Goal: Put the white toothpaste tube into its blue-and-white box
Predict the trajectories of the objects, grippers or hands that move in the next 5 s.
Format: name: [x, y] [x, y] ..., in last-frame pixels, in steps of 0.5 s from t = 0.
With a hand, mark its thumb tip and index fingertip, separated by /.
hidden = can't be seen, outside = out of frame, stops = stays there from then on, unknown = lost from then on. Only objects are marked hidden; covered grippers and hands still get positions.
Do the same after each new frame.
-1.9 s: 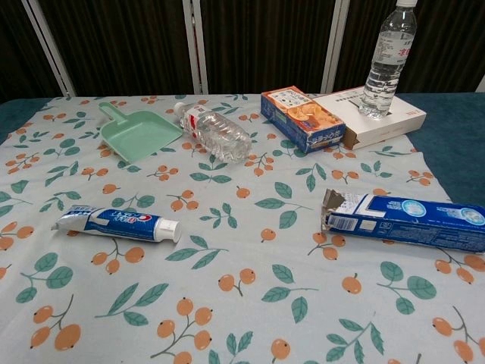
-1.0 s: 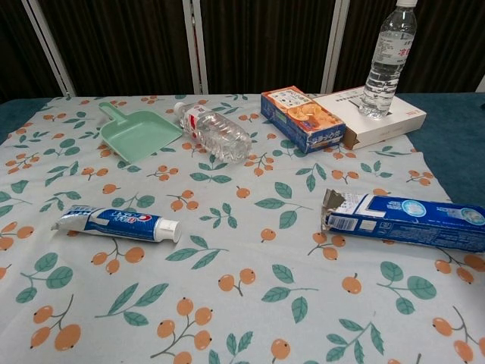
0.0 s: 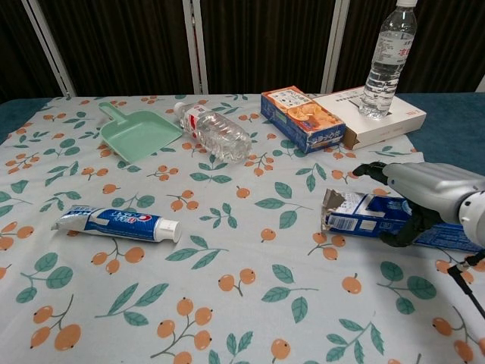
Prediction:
blue-and-white toothpaste tube: [117, 224] [117, 224] [117, 224] [117, 224] [117, 224] [117, 224] [117, 224] [113, 224] [120, 149] [158, 31] [182, 8]
blue-and-white toothpaste box: [409, 221] [411, 219] [407, 227] [418, 203] [432, 183] [443, 177] [446, 173] [446, 164] [436, 162] [408, 159] [376, 147]
left robot hand: outside outside outside outside outside [41, 215]/[75, 167] [83, 230]/[108, 194] [89, 232]/[93, 211] [95, 158]/[97, 134] [125, 41]/[128, 12] [147, 11]/[158, 0]
right robot hand: [380, 236]/[354, 173] [387, 234]/[365, 180] [383, 240]/[371, 195] [401, 217]/[390, 166] [419, 199]/[409, 142] [430, 195]/[421, 135] [434, 191]/[424, 131] [433, 180]/[427, 119] [424, 180]/[418, 117] [392, 176]/[387, 113] [350, 159]/[344, 99]

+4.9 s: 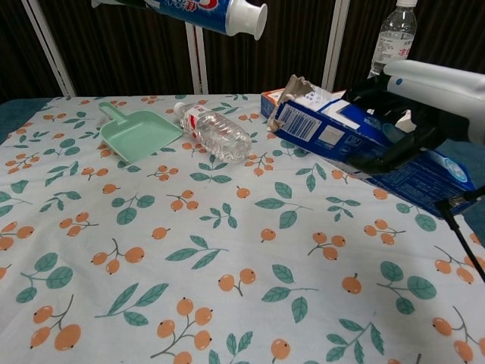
blue-and-white toothpaste tube: [180, 3] [188, 27] [197, 32] [230, 42] [262, 50] [305, 46] hidden hidden hidden hidden hidden
blue-and-white toothpaste box: [373, 147] [388, 144] [402, 148] [407, 144] [412, 133] [421, 122] [436, 94] [467, 59] [482, 47] hidden hidden
left robot hand: [145, 8]/[155, 0] [152, 23]/[171, 0] [165, 32]/[179, 4] [199, 41]/[208, 12] [229, 50]/[238, 22] [271, 42]/[284, 14] outside outside outside outside outside
right robot hand: [348, 160]/[342, 99] [358, 153]/[355, 98] [370, 156]/[369, 100] [378, 153]/[377, 97] [385, 143]/[386, 85] [395, 129]/[402, 69] [412, 96]/[431, 34] [446, 52]/[470, 5] [467, 43]/[483, 0] outside outside

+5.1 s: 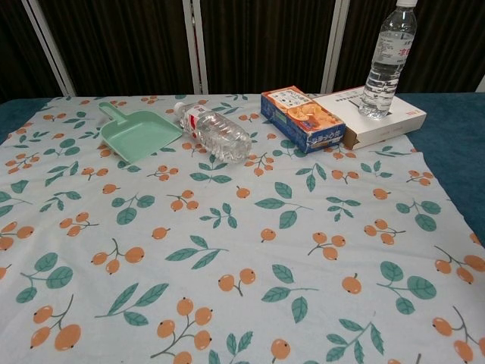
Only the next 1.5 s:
blue-and-white toothpaste box: hidden [466, 187] [427, 242] [414, 258]
right robot hand: outside [453, 199]/[457, 146] [405, 253]/[393, 193] [440, 236]/[415, 163]

